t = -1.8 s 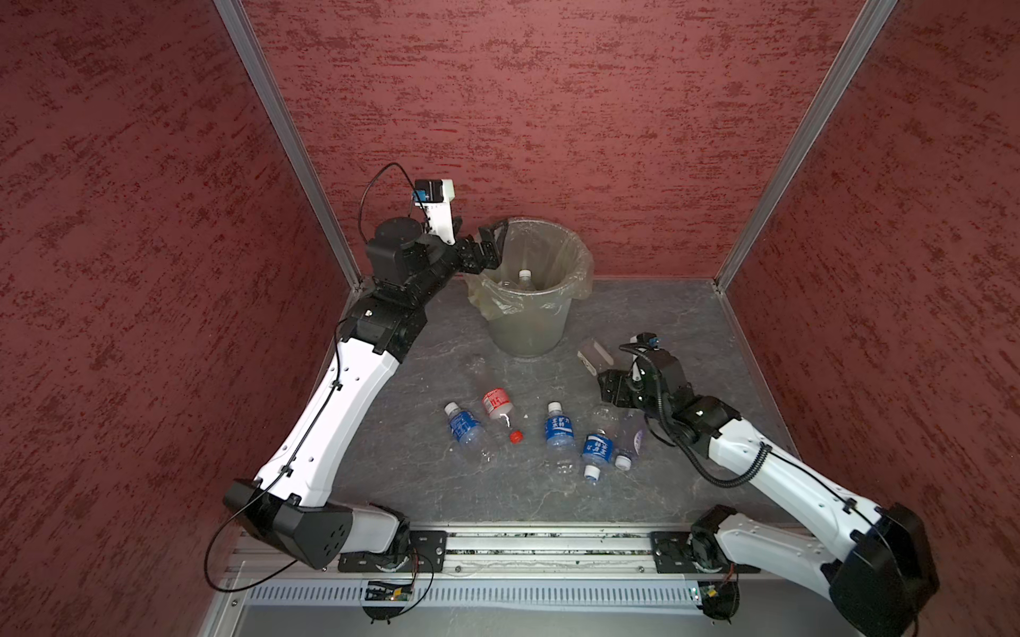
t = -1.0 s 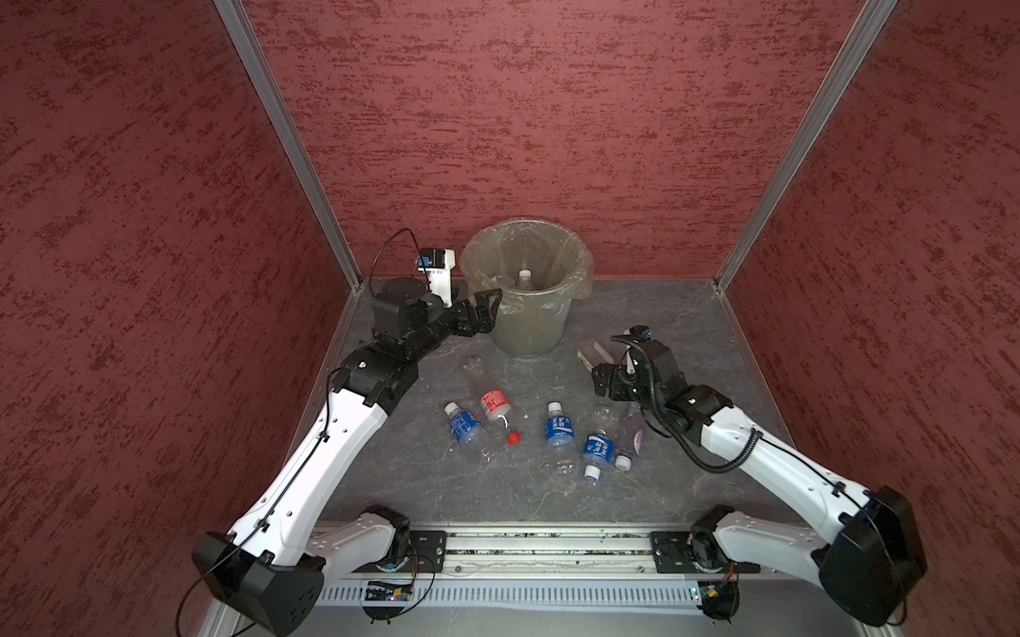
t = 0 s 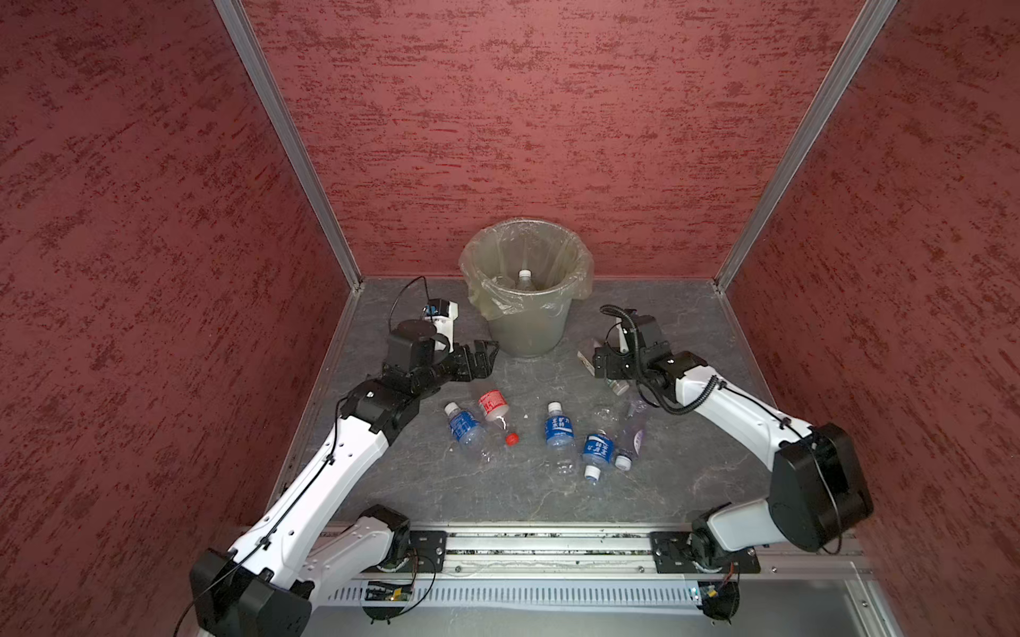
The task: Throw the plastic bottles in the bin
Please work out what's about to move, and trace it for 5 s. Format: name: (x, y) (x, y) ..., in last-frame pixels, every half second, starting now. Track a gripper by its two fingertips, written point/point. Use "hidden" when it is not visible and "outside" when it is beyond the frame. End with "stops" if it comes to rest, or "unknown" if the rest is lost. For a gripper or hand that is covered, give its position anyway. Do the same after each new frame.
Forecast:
clear bottle with green band: (602, 366) (602, 366) (602, 366) (602, 366) (602, 367) (602, 369) (607, 368) (621, 362) (625, 338) (607, 292) (566, 250)
robot's left gripper: (460, 346)/(498, 346) (462, 359)/(498, 358) (463, 363)/(499, 361) (464, 363)/(499, 362) (464, 365)/(499, 363) (464, 365)/(499, 363) (466, 365)/(501, 364) (466, 366)/(501, 364) (469, 368)/(504, 366) stops
robot's right gripper: (594, 359)/(631, 358) (588, 351)/(623, 349) (586, 356)/(619, 353) (583, 364)/(616, 360) (581, 358)/(613, 354) (586, 355)/(605, 353) (592, 361)/(610, 358) (610, 344)/(630, 343) (617, 335)/(640, 334) (620, 321)/(643, 318) (554, 201)/(588, 197)

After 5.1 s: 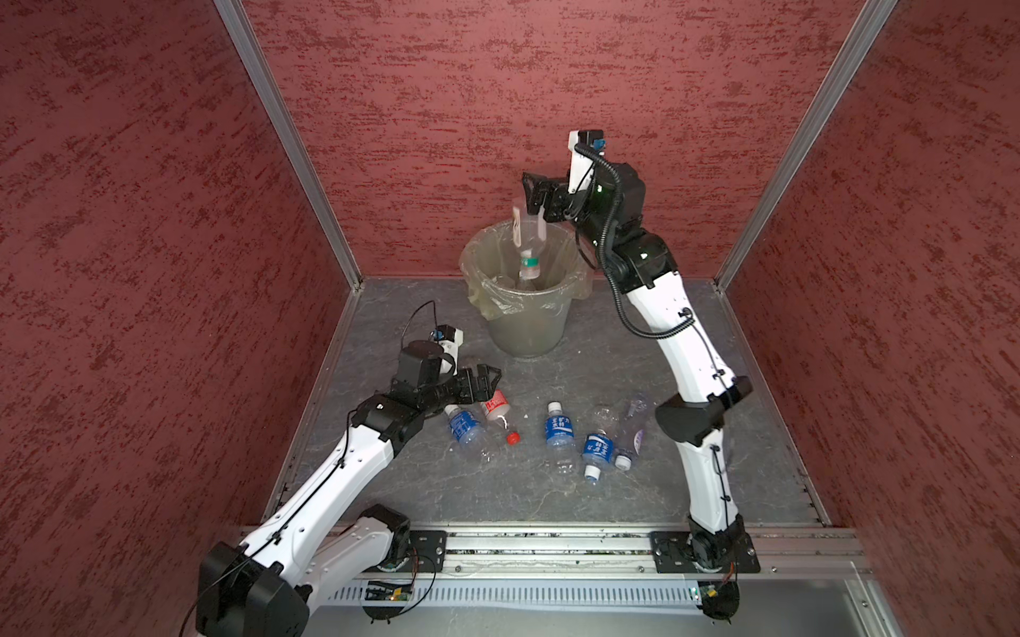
clear bottle with green band: (529, 244) (526, 290) (507, 288) stops
robot's left gripper: (465, 375)/(500, 374) (464, 374)/(499, 373) (463, 379)/(498, 377) (462, 382)/(498, 379) (465, 386)/(499, 382) (467, 388)/(500, 382) (471, 395)/(500, 388) (472, 398)/(500, 390) (476, 395)/(500, 388) (480, 393)/(498, 386) (473, 381)/(490, 374)
robot's right gripper: (532, 172)/(575, 170) (551, 226)/(589, 223) (582, 258)/(623, 254) (607, 299)/(648, 296) (611, 325)/(651, 323) (611, 344)/(650, 344) (612, 354)/(647, 355) (612, 357)/(647, 358) stops

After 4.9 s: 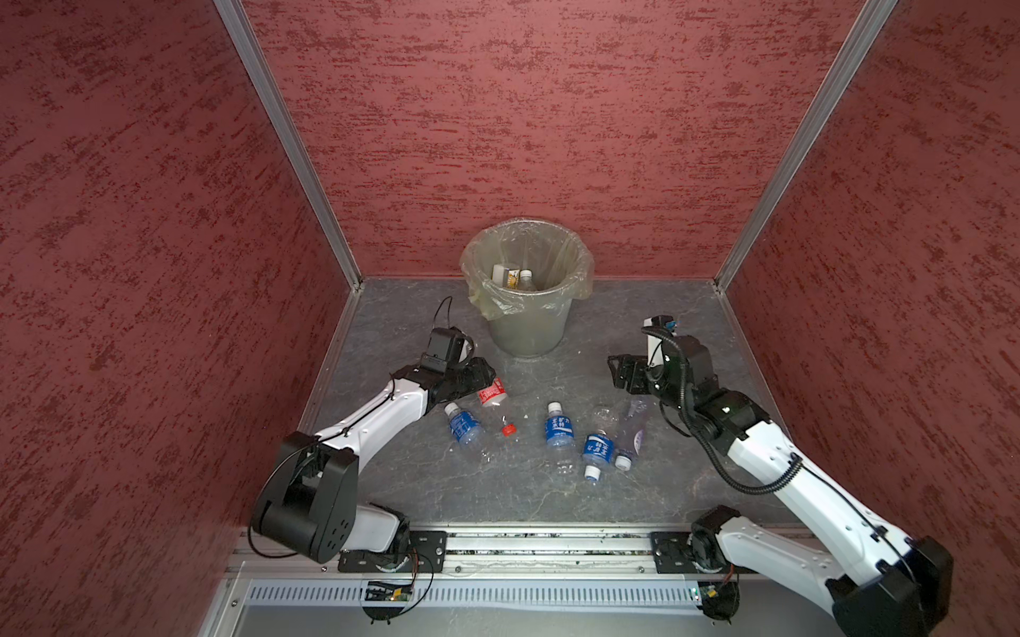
red-label bottle with red cap: (484, 384) (472, 378) (458, 361) (462, 306) (505, 257) (539, 270) (535, 282) stops
robot's left gripper: (477, 380)/(494, 373) (462, 373)/(480, 368) (443, 354)/(465, 353) (439, 311)/(463, 311) (485, 191)/(516, 192) (493, 214)/(530, 213) (477, 250)/(516, 252) (465, 296)/(504, 300) (468, 334)/(506, 339) (473, 356)/(509, 360) (478, 362)/(513, 366)
robot's right gripper: (609, 359)/(642, 360) (603, 361)/(635, 361) (599, 360)/(632, 360) (599, 360)/(632, 360) (602, 357)/(634, 357) (603, 358)/(636, 358) (604, 363)/(639, 366) (610, 368)/(646, 374) (617, 386)/(651, 395) (624, 404)/(653, 414) (625, 410)/(653, 420)

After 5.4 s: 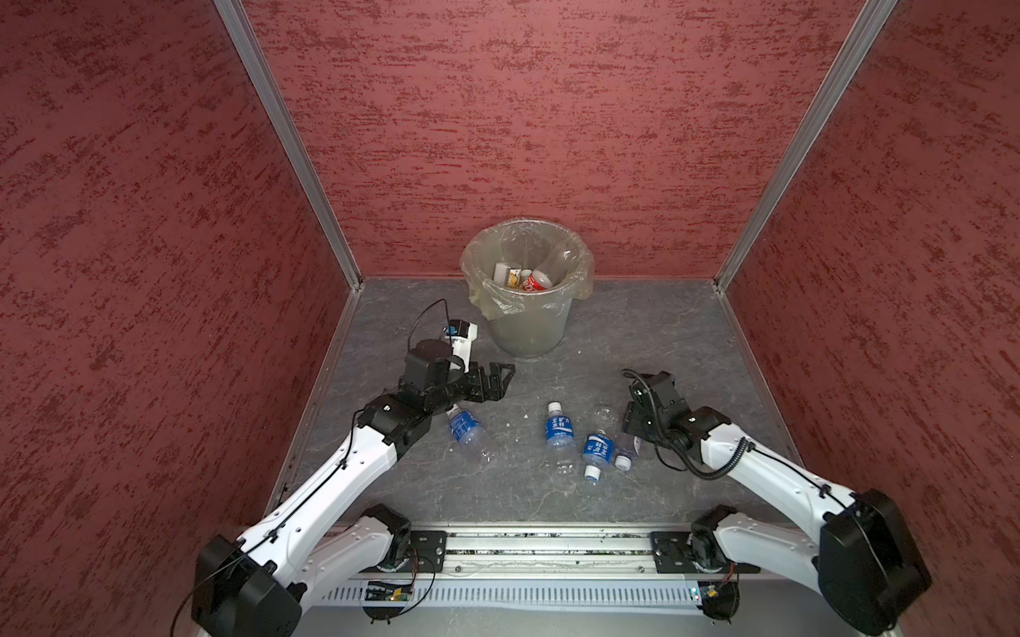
clear bottle with purple label: (633, 432) (633, 432) (634, 428) (628, 364) (612, 296) (589, 242) (549, 238) (508, 269) stops
robot's left gripper: (479, 365)/(514, 369) (479, 367)/(514, 371) (480, 367)/(515, 371) (478, 368)/(513, 371) (474, 368)/(509, 371) (468, 374)/(503, 375) (463, 382)/(498, 382) (456, 387)/(492, 386) (450, 397)/(486, 394) (444, 409)/(481, 401) (443, 423)/(480, 411)
robot's right gripper: (624, 418)/(651, 427) (622, 420)/(648, 429) (623, 423)/(642, 428) (619, 351)/(635, 354) (606, 295)/(622, 297) (581, 236)/(597, 238) (538, 213)/(571, 215) (541, 235)/(576, 236) (562, 249)/(599, 251) (577, 283)/(613, 286) (583, 307)/(619, 309)

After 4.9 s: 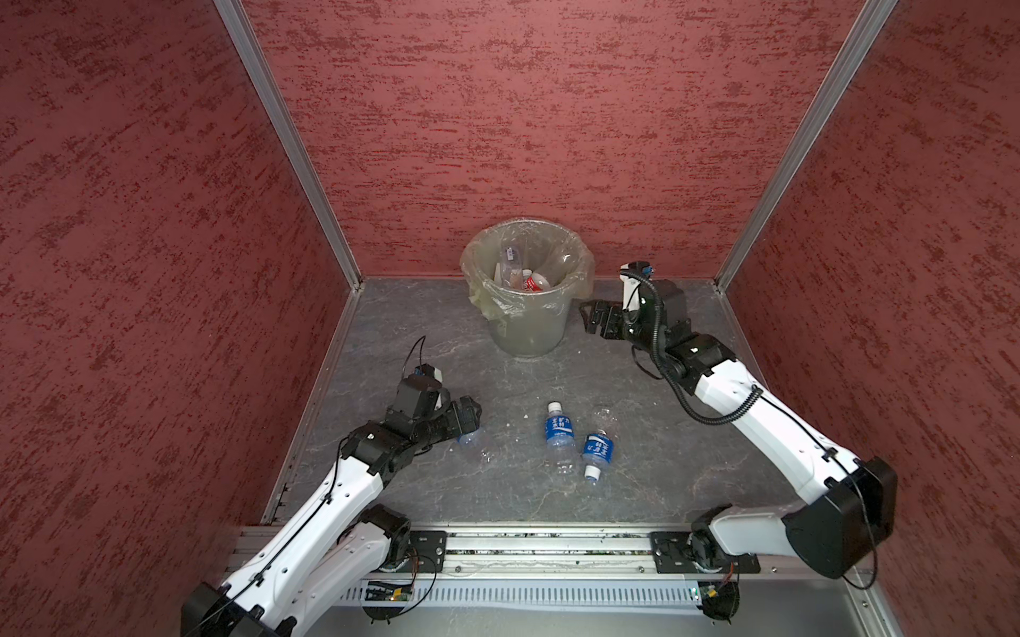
blue-label bottle with white cap: (469, 432) (469, 432) (469, 432) (470, 433) (471, 434) (474, 430) (475, 414) (473, 398) (469, 382) (468, 355) (480, 317)
robot's left gripper: (443, 421)/(480, 409) (444, 432)/(482, 419) (445, 442)/(483, 429) (451, 443)/(487, 430) (458, 441)/(489, 430) (466, 434)/(487, 427) (469, 423)/(488, 417) (469, 402)/(487, 398) (466, 388)/(484, 387) (462, 359)/(480, 360) (476, 313)/(495, 315)
robot's right gripper: (582, 305)/(618, 307) (586, 317)/(622, 320) (587, 329)/(623, 331) (589, 331)/(625, 333) (590, 335)/(626, 338) (592, 339)/(625, 342) (592, 341)/(624, 344) (592, 348)/(625, 351) stops

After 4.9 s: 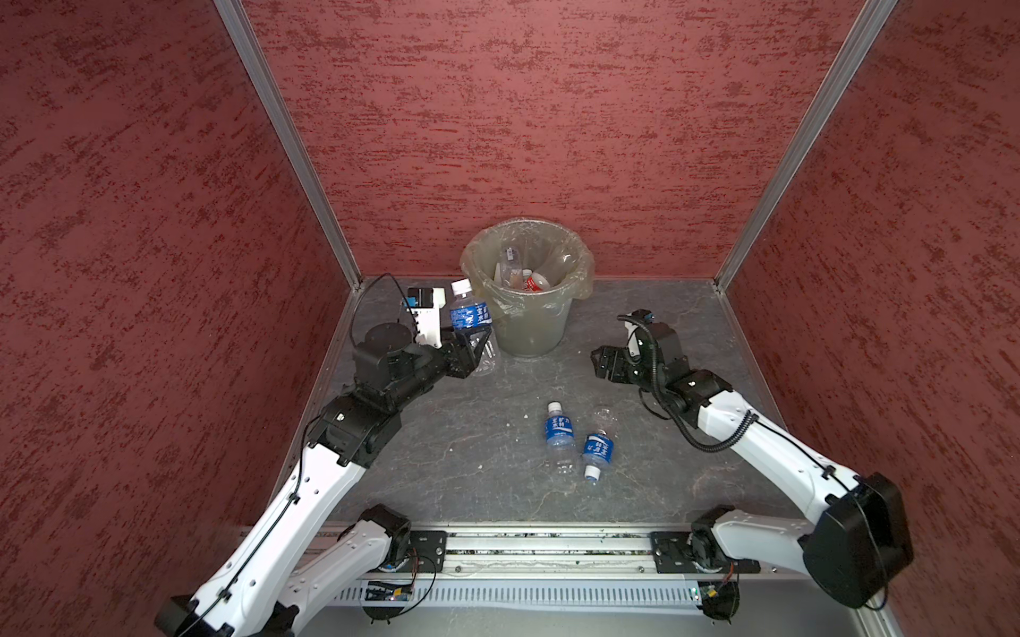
blue-label bottle with white cap: (473, 325) (505, 283) (540, 265) stops
robot's left gripper: (470, 327)/(489, 328) (507, 222)/(543, 222) (495, 215)/(528, 210) (491, 225)/(525, 223) (488, 262)/(524, 264) (496, 305)/(533, 312) (499, 330)/(536, 340) (500, 353)/(536, 363) (499, 365)/(535, 374) (498, 374)/(534, 382) (498, 381)/(534, 388)
robot's right gripper: (593, 354)/(626, 358) (594, 352)/(627, 356) (597, 349)/(630, 353) (596, 358)/(630, 363) (590, 387)/(625, 392) (587, 410)/(623, 416) (585, 422)/(623, 429) (586, 426)/(622, 433) (586, 428)/(619, 434) (586, 432)/(618, 437) (589, 437)/(618, 439)

